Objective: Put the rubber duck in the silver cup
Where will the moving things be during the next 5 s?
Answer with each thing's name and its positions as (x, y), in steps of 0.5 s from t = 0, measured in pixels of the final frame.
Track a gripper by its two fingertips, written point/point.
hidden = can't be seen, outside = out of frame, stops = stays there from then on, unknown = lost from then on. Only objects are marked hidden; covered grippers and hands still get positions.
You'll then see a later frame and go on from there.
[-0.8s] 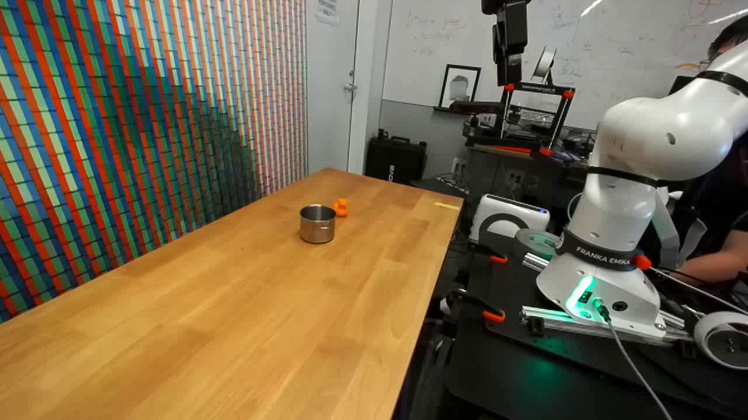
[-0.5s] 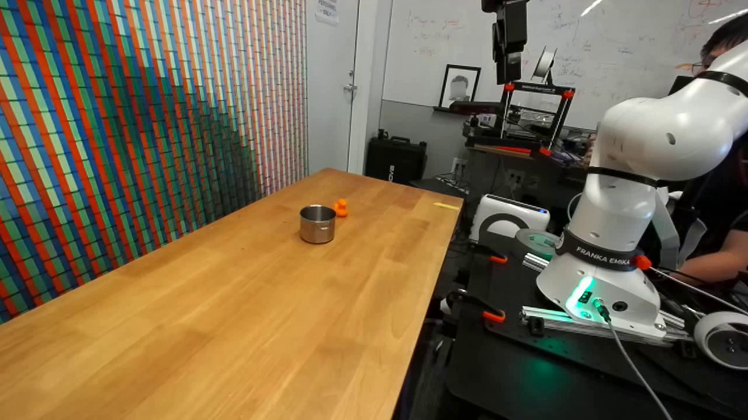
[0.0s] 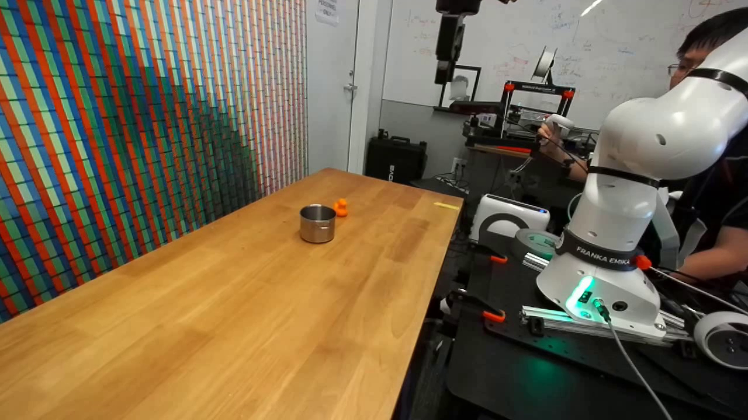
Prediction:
orange rubber duck: (340, 208) (340, 208) (340, 208) (340, 208) (340, 208) (340, 208) (340, 208) (338, 206) (332, 190) (322, 174) (310, 182)
gripper: (445, 81)/(439, 85) (401, 106)/(384, 117) (388, 142)/(366, 154) (374, 168)/(351, 180) (362, 185)/(337, 193) (360, 199)/(334, 207) (357, 211)/(337, 218) (345, 210)/(333, 214) (338, 196)/(326, 200) (330, 177)/(317, 180) (315, 187)/(301, 191)

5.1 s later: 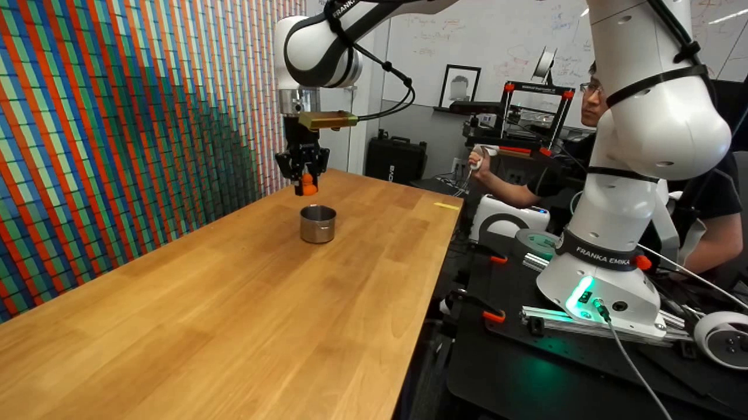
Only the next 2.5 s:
orange rubber duck: (307, 186) (310, 191) (316, 225) stops
gripper: (314, 191)/(301, 195) (316, 197)/(303, 201) (324, 192)/(301, 199) (324, 162)/(297, 170) (327, 120)/(303, 126) unknown

